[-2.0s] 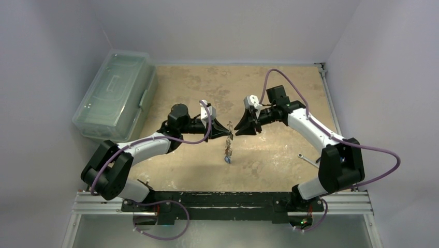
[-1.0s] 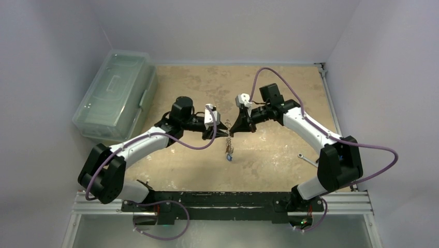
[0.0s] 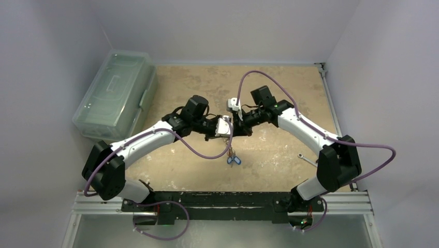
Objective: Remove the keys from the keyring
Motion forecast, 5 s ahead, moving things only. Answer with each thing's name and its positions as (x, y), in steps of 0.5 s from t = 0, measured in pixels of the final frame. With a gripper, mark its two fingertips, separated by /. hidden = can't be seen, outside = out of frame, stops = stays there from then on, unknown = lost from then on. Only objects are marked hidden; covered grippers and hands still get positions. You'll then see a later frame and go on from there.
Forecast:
large metal keyring with tagged keys: (230, 144) (224, 138) (228, 139) (224, 139) (222, 138) (223, 136) (225, 135) (225, 135) (224, 136) (225, 138) (226, 141)
key with black tag: hidden (223, 127) (232, 127) (230, 131) (227, 133) (227, 131) (227, 128) (227, 128) (228, 130) (232, 133) hidden
robot's left gripper: (229, 134)/(228, 136) (224, 127)/(224, 127) (229, 125)/(229, 126) (230, 123)/(230, 124) (227, 124)/(227, 125) (225, 125)/(225, 125) (225, 124)/(225, 125) (226, 124)/(226, 125) (226, 124)/(226, 125) (218, 111)/(219, 127) (218, 119)/(215, 137)
robot's right gripper: (228, 136)/(228, 136) (236, 129)/(235, 121) (233, 128)/(232, 124) (227, 128)/(227, 128) (227, 129)/(227, 129) (229, 131)/(228, 127) (225, 129)/(224, 125) (224, 130)/(224, 125) (225, 129)/(224, 127) (226, 130)/(226, 130) (225, 133)/(225, 133)

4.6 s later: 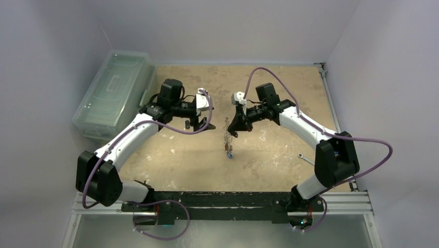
robot's left gripper: (214, 109)/(216, 127) (224, 128)/(221, 141) (226, 128)/(225, 136) (227, 133)/(226, 136) (224, 132)/(224, 133) (227, 130)/(227, 131) stops

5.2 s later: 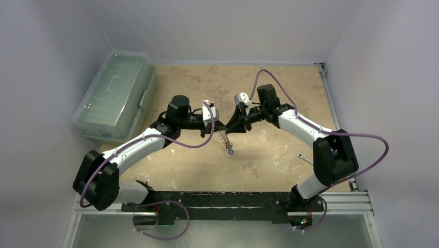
large metal keyring with tagged keys: (225, 138) (220, 140) (220, 141) (219, 142) (217, 143) (214, 144) (212, 141) (212, 137) (215, 134) stops
key with black tag: (227, 131) (228, 132) (228, 133) (228, 134) (227, 135) (226, 137) (225, 137) (234, 129) (244, 124) (242, 126) (199, 130)
robot's left gripper: (226, 127)/(226, 128) (216, 121)/(217, 130) (217, 128)/(217, 134) (225, 130)/(224, 136) (224, 132)/(224, 133) (223, 132)/(223, 133) (220, 128)/(220, 129) (213, 122)/(213, 123) (236, 118)/(236, 118) (200, 91)/(210, 105) (158, 101)/(173, 110)
robot's right gripper: (225, 132)/(224, 128) (226, 130)/(226, 130) (226, 131)/(226, 131) (225, 132)/(225, 132) (225, 133)/(225, 133) (223, 134)/(223, 134) (222, 134)/(222, 134) (230, 125)/(230, 125) (254, 120)/(254, 120) (240, 121)/(241, 121) (194, 124)/(194, 124)

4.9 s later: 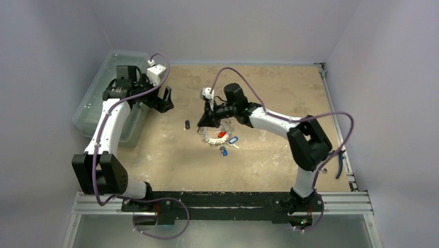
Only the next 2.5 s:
large metal keyring with tagged keys: (217, 133) (217, 133) (237, 131) (241, 130) stops
key with black tag: (199, 129) (199, 136) (216, 128) (201, 127) stops
robot's right gripper: (198, 124)/(199, 124) (194, 131)/(194, 131) (222, 122)/(222, 122) (198, 124)/(198, 124) (202, 120)/(203, 119) (216, 98)/(225, 86)

